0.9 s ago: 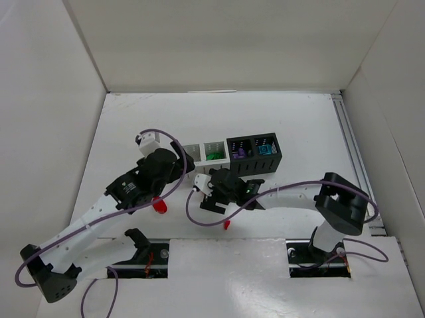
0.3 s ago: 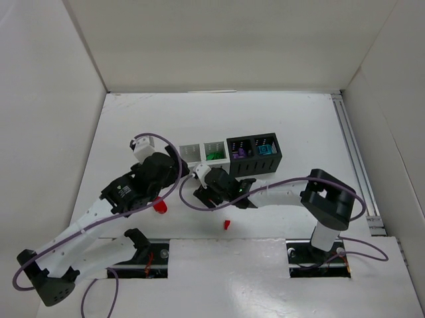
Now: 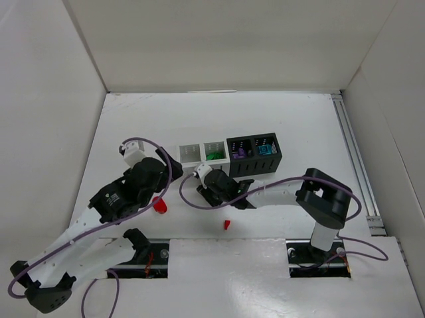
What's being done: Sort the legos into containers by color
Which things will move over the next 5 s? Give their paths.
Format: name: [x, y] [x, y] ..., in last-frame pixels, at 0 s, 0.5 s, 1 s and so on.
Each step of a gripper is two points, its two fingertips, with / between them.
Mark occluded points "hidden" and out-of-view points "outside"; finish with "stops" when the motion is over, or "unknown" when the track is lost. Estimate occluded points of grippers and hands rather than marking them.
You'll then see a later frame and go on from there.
red lego brick: hidden [192, 187] hidden hidden [194, 160] stops
large rounded red lego: [159, 205] [159, 205] [159, 205] [159, 205] [159, 205] [170, 204] [173, 204] [173, 204] [174, 207] [168, 181] [179, 151]
robot's left gripper: [158, 178]/[180, 164] [158, 185]/[179, 170] [159, 187]/[179, 170] [159, 204]/[176, 185] [150, 206]/[165, 185] [155, 208]/[170, 192] [161, 206]/[174, 191] [164, 212]/[176, 197] [167, 209]/[173, 201] [159, 183]/[164, 175] [171, 148]/[178, 142]
robot's right gripper: [206, 198]/[212, 192] [197, 196]/[200, 187] [193, 162]/[197, 153] [190, 164]/[197, 146] [198, 163]/[207, 140] [208, 162]/[218, 140] [209, 159]/[221, 137] [212, 160]/[224, 139] [219, 159]/[232, 138] [237, 172]/[250, 151] [243, 183]/[253, 161]

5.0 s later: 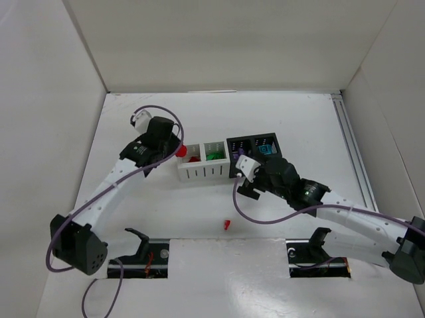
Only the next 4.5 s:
large rounded red lego: [179, 150] [189, 156] [191, 158] [191, 158] [191, 158] [191, 158] hidden hidden hidden [191, 158]
small red lego: [227, 225] [227, 225] [227, 225] hidden hidden hidden hidden hidden hidden [186, 154]
robot's left gripper: [171, 148]/[178, 142] [178, 150]/[192, 140] [176, 155]/[199, 144] [169, 170]/[193, 160] [169, 170]/[193, 160] [165, 171]/[189, 160] [153, 180]/[175, 165] [150, 183]/[172, 168] [153, 169]/[175, 154] unknown
robot's right gripper: [243, 183]/[253, 161] [235, 200]/[241, 177] [229, 228]/[226, 205] [225, 232]/[223, 214] [224, 229]/[224, 218] [218, 217]/[218, 209] [180, 159]/[181, 150] [184, 165]/[186, 141] [264, 124]/[284, 106] unknown

